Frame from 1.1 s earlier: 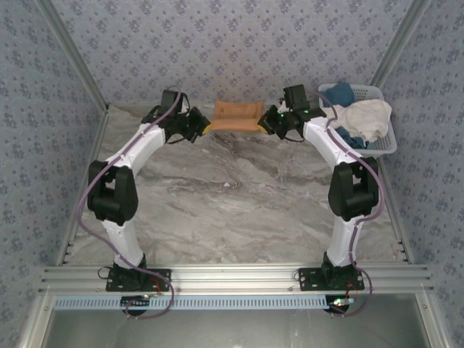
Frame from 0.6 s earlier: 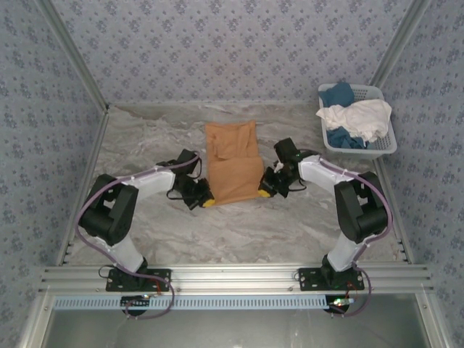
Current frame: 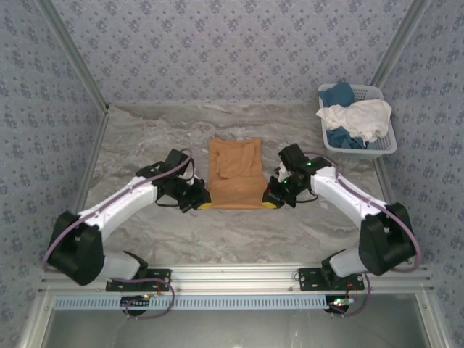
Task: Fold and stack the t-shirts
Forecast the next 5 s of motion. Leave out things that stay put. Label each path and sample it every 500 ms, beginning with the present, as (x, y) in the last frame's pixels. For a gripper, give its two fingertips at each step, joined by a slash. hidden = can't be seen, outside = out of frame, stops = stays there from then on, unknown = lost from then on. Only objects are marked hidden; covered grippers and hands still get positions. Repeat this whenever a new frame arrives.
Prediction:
orange t-shirt: (236, 175) (233, 188) (232, 196) (231, 180) (231, 176) (232, 175) (216, 165) (196, 152) (160, 136) (141, 128) (141, 127)
robot's left gripper: (211, 204)/(211, 204) (208, 200)/(208, 200) (201, 189)/(201, 189) (203, 163)/(207, 159) (200, 171)/(208, 164) (227, 197)/(234, 185) (239, 205)/(242, 192) (229, 178)/(229, 177) (162, 155)/(162, 154) (147, 144)/(147, 142) (136, 145)/(150, 125)
robot's right gripper: (264, 204)/(264, 204) (266, 201)/(266, 202) (255, 179)/(255, 179) (250, 156)/(254, 160) (258, 158)/(265, 164) (261, 180)/(267, 186) (270, 170)/(275, 178) (273, 167)/(278, 175) (273, 162)/(277, 169) (272, 161)/(277, 168) (275, 149)/(283, 160)

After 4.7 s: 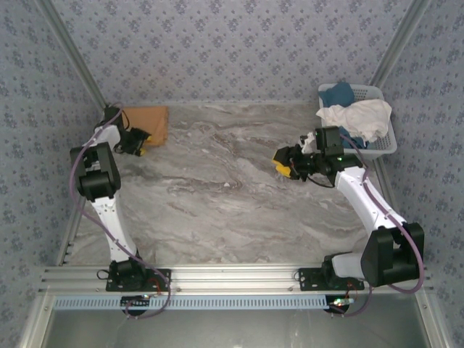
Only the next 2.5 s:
robot's left gripper: (145, 150)/(149, 140) (131, 134)/(149, 116) (111, 180)/(136, 167) (122, 182)/(146, 175) (125, 174)/(149, 168) (125, 171)/(149, 166)
robot's right gripper: (272, 160)/(277, 168) (279, 138)/(291, 154) (310, 156)/(334, 168) (315, 176)/(341, 181) (315, 169)/(340, 173) (314, 164)/(339, 167)

